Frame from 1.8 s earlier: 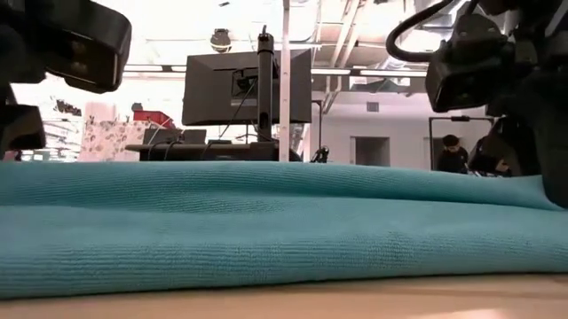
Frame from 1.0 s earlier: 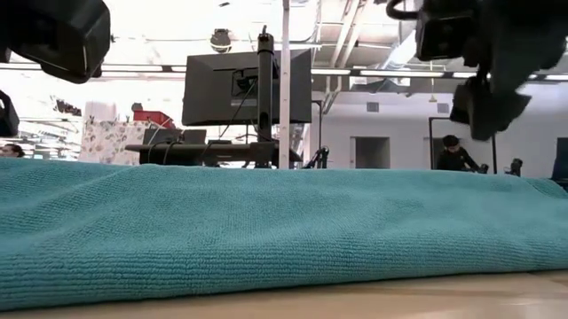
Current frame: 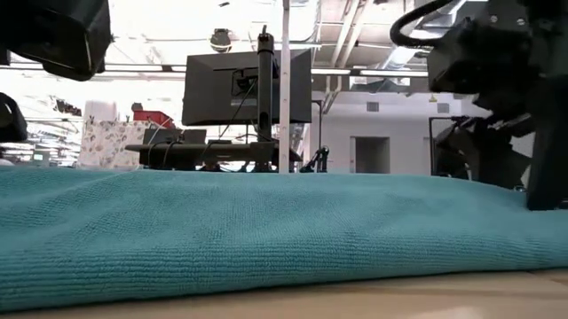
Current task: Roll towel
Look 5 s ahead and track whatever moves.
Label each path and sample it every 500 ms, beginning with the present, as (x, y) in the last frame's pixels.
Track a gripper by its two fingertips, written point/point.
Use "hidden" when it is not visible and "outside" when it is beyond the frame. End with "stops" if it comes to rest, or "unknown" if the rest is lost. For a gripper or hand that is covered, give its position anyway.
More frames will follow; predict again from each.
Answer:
teal towel: (280, 230) (275, 228) (264, 205) (257, 214) (252, 222) (250, 222) (246, 222) (242, 222) (256, 219) (276, 217) (282, 217)
robot's right gripper: (534, 207)/(485, 214) (505, 207)/(501, 208) (473, 182)/(472, 183) (454, 191)/(446, 199) (363, 46)/(349, 83) (400, 195)/(381, 211) (392, 201)/(383, 214) (394, 180)/(387, 189) (440, 213)/(434, 219) (453, 212)/(449, 220) (480, 194)/(472, 202)

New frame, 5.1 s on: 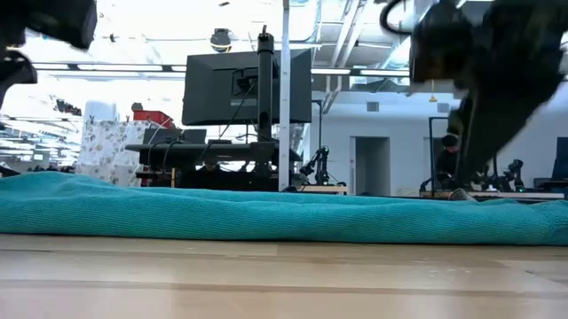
robot's left gripper: outside outside outside (130, 59)/(131, 58) (143, 42)/(144, 40) (130, 44)/(129, 43) (109, 38)/(107, 37) (124, 58)/(123, 57) (124, 66)/(122, 65) stops
robot's right gripper: (471, 168)/(464, 179) outside outside/(445, 3) (461, 57)/(457, 61) (452, 87)/(448, 90) stops

